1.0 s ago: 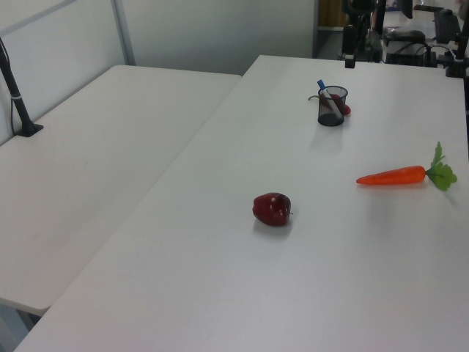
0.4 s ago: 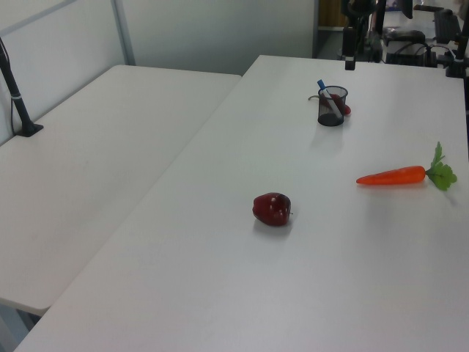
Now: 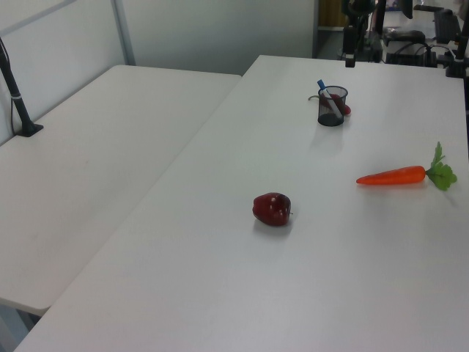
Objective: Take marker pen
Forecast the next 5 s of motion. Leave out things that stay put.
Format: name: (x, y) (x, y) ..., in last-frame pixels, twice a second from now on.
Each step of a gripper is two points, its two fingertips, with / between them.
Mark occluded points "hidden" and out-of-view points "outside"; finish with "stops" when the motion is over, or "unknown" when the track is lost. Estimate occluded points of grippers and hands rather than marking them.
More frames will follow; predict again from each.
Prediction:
white marker with blue cap: (331, 100) (331, 100) (331, 100) (331, 100) (331, 99) (331, 98) (328, 92) (328, 70) (325, 55) (311, 82) (311, 115)
gripper: (358, 52)/(350, 67) (347, 55)/(335, 68) (338, 63)/(325, 76) (331, 74)/(320, 85) (325, 85)/(320, 90) (323, 87)/(320, 89) (321, 82)/(318, 84) (320, 54)/(318, 56) (319, 38)/(316, 40) (303, 63)/(300, 65) (300, 98)/(297, 100)

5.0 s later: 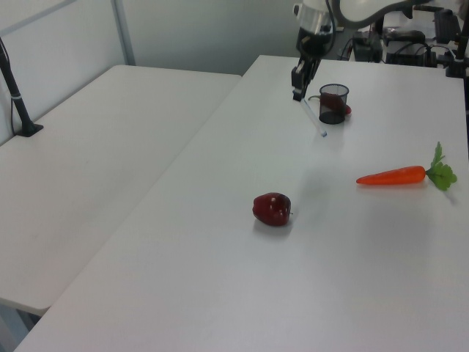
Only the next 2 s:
white marker with blue cap: (311, 115) (315, 150) (315, 168) (312, 177) (311, 179)
gripper: (300, 98)/(297, 101) (300, 137)/(298, 140) (300, 154)/(298, 157) (302, 153)/(297, 160) (301, 138)/(290, 153)

